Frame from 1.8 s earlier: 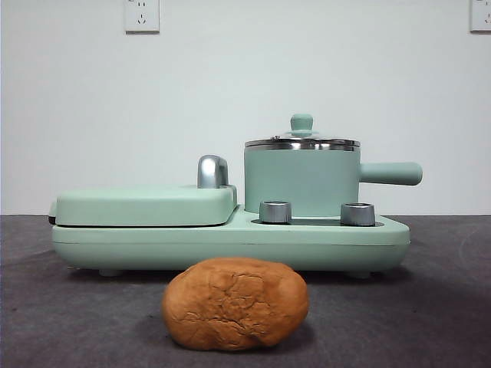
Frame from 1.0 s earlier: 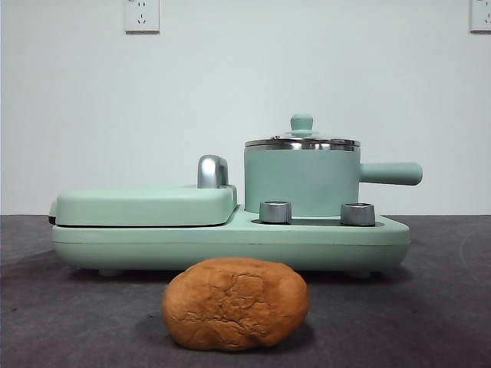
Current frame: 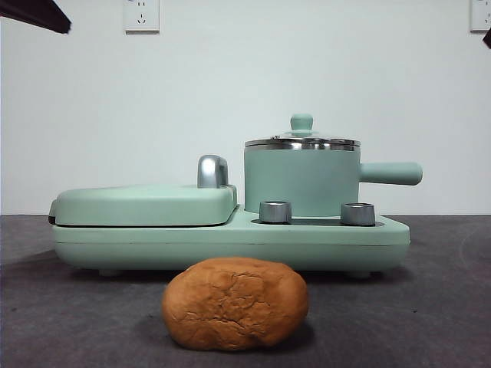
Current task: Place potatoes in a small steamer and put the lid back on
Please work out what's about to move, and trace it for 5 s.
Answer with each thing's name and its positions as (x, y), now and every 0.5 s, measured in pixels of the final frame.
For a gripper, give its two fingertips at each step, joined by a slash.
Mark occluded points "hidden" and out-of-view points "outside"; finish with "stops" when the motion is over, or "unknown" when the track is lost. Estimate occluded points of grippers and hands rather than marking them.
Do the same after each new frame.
glass lid with green knob: (302, 136) (302, 136) (302, 136) (302, 136) (302, 136) (302, 136) (302, 136) (302, 136) (302, 136) (303, 135) (305, 115)
left gripper: (67, 31)/(71, 26) (91, 28)/(103, 19) (124, 27)/(145, 15) (193, 40)/(220, 31) (248, 75)/(277, 66) (278, 100)/(306, 93) (288, 117)/(315, 113) (292, 124)/(320, 119) (298, 127)/(318, 123) (302, 127)/(316, 124) (304, 106)/(318, 102)
right gripper: (484, 41)/(489, 48) (476, 47)/(482, 54) (469, 52)/(475, 59) (469, 52)/(475, 59) (466, 53)/(483, 58) (463, 54)/(487, 57) stops

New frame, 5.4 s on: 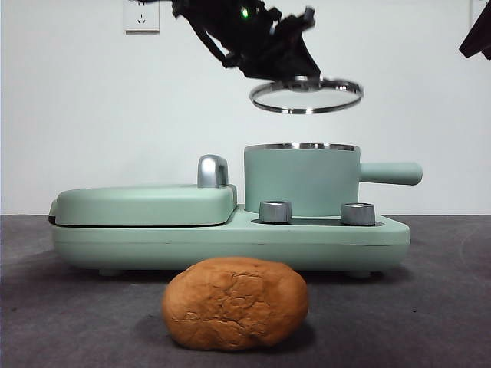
glass lid with green knob: (307, 90) (270, 33) (208, 9) (133, 9) (91, 18) (82, 18) stops
brown potato: (235, 304) (235, 304) (235, 304) (235, 304) (235, 304) (235, 304) (235, 305) (236, 305) (284, 184) (325, 67) (324, 61)
left gripper: (306, 80)/(320, 76) (289, 30)/(302, 26) outside outside outside outside outside outside outside outside outside
right gripper: (463, 54)/(486, 57) (462, 53)/(486, 57) (454, 51)/(477, 55) (418, 50)/(439, 57) (335, 102)/(357, 111) (254, 181)/(280, 182) (223, 247)/(252, 237) (216, 308)/(247, 287) (271, 177)/(306, 174) (310, 55)/(352, 60) (311, 52)/(347, 55)

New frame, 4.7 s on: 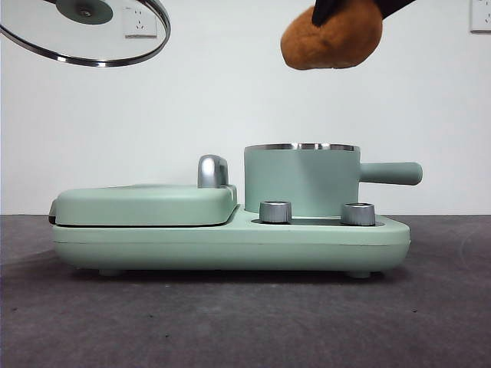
glass lid with green knob: (81, 19) (81, 19) (81, 19) (81, 19) (81, 19) (81, 19) (84, 20) (107, 20) (171, 26) (237, 51) (284, 83)
brown potato: (331, 35) (318, 84) (309, 127) hidden hidden hidden hidden hidden hidden hidden hidden
left gripper: outside outside outside outside outside outside outside outside (170, 8)/(188, 2) (235, 36)/(251, 30) (282, 71)/(297, 65)
right gripper: (317, 22)/(358, 30) (306, 78)/(337, 78) (295, 124)/(323, 123) (288, 158)/(310, 158) (285, 159)/(311, 161) (307, 65)/(339, 74) (376, 29)/(409, 41) (417, 6)/(453, 21) outside outside outside

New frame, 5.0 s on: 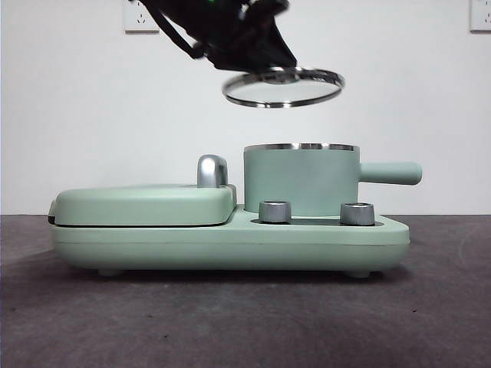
glass lid with green knob: (283, 82) (298, 118) (298, 125) (298, 130) (299, 131) (301, 133) stops
left gripper: (282, 69)/(296, 64) (296, 109)/(310, 104) (298, 118)/(311, 114) (298, 124)/(312, 120) (299, 125)/(313, 121) (301, 126)/(315, 123) (302, 128)/(315, 124) (296, 129)/(318, 124) (266, 101)/(293, 91) (202, 76)/(230, 62) (113, 74)/(144, 56)

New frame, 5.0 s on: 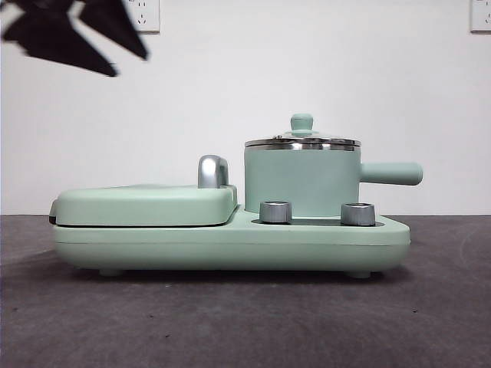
left gripper: (117, 74)/(147, 57) (32, 61)/(67, 36) outside outside outside outside outside outside outside outside outside

